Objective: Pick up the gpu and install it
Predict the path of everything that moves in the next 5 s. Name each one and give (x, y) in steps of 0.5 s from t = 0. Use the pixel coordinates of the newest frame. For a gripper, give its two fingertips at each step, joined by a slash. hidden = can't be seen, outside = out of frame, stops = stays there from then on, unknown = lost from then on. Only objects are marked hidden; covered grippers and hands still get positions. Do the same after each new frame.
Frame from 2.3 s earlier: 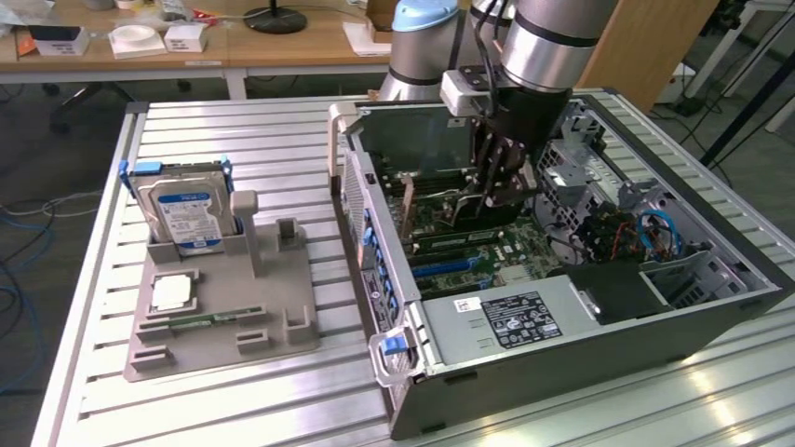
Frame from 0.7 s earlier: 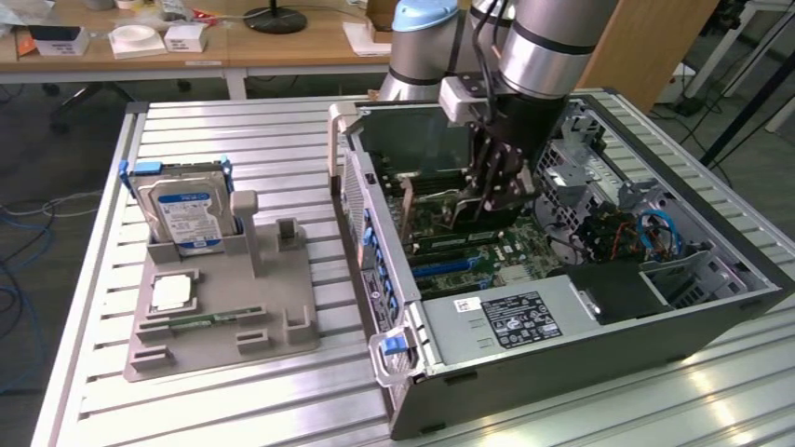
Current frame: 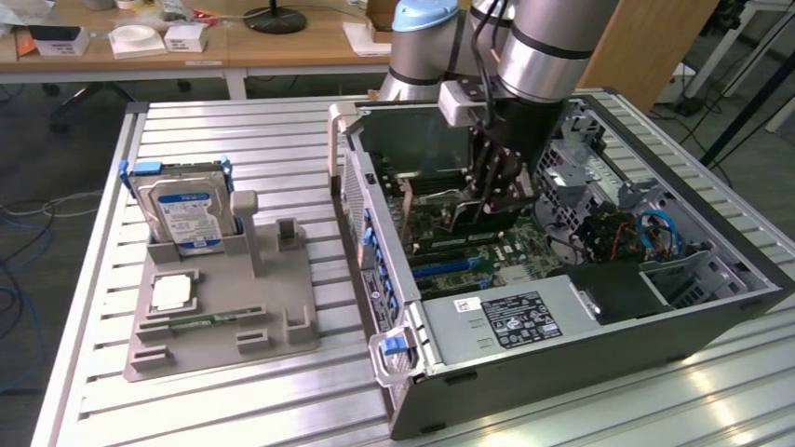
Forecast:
black graphics card: (466, 217) (466, 219) (466, 221) (466, 223) (466, 226) (465, 228) (465, 230) (465, 232) (463, 234) (460, 236) (458, 238)
gripper: (475, 211)/(480, 221) (475, 214)/(480, 223) (475, 216)/(480, 225) (475, 218)/(480, 228) (475, 221)/(480, 230) (474, 224)/(479, 233) (473, 226)/(478, 235) (473, 226)/(478, 236) (470, 227)/(475, 236) (466, 229)/(471, 239) (464, 233)/(469, 242)

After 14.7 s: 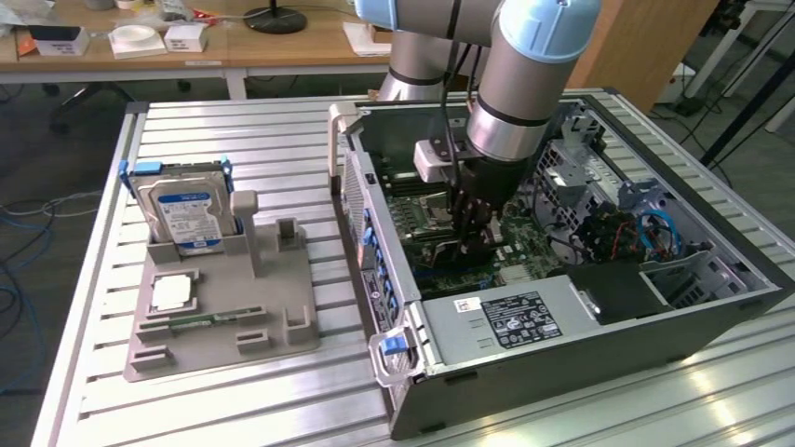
gripper: (454, 250)/(459, 259) (454, 250)/(459, 259) (453, 245)/(461, 263) (451, 240)/(464, 267) (450, 236)/(465, 269) (451, 233)/(466, 266) (452, 229)/(468, 262) (453, 225)/(470, 258) (454, 221)/(471, 254) stops

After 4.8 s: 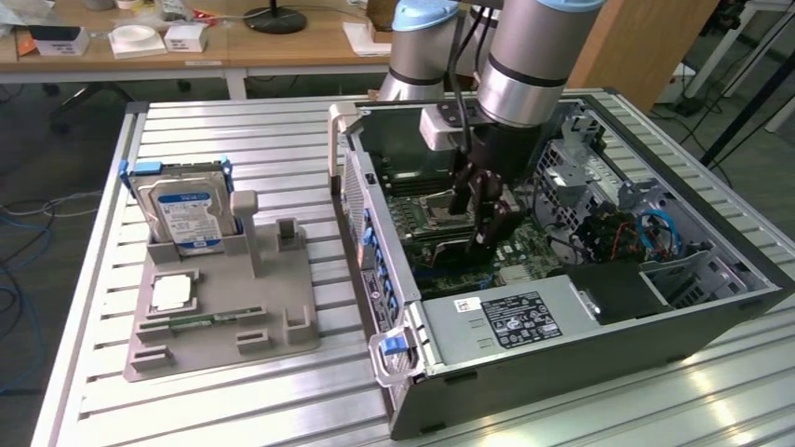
gripper: (456, 216)/(473, 249) (456, 215)/(473, 249) (457, 217)/(472, 248) (459, 223)/(469, 244) (461, 230)/(465, 238) (463, 234)/(463, 234) (463, 234)/(463, 234) (463, 234)/(463, 234) (462, 234)/(462, 234) (458, 236)/(458, 236) (455, 237)/(455, 237)

